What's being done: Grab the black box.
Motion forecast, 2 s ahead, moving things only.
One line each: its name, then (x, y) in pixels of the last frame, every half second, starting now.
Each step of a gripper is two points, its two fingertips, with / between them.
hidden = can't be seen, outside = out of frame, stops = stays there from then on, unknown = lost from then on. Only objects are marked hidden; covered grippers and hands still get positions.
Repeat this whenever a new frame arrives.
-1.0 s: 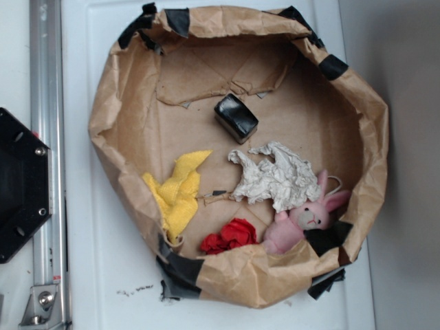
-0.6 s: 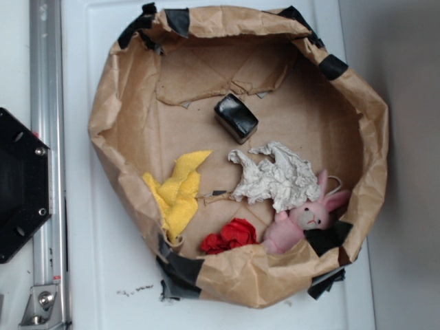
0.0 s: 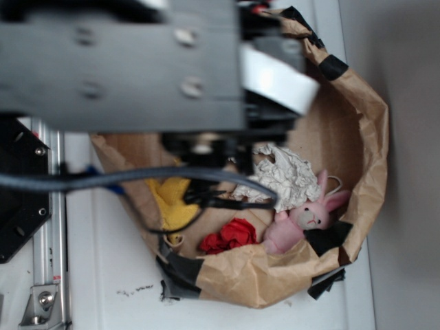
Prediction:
black robot gripper: (205, 143)/(223, 77) (226, 137)/(258, 93) (224, 132)/(253, 102) (218, 129)/(245, 102) (210, 126)/(236, 98)

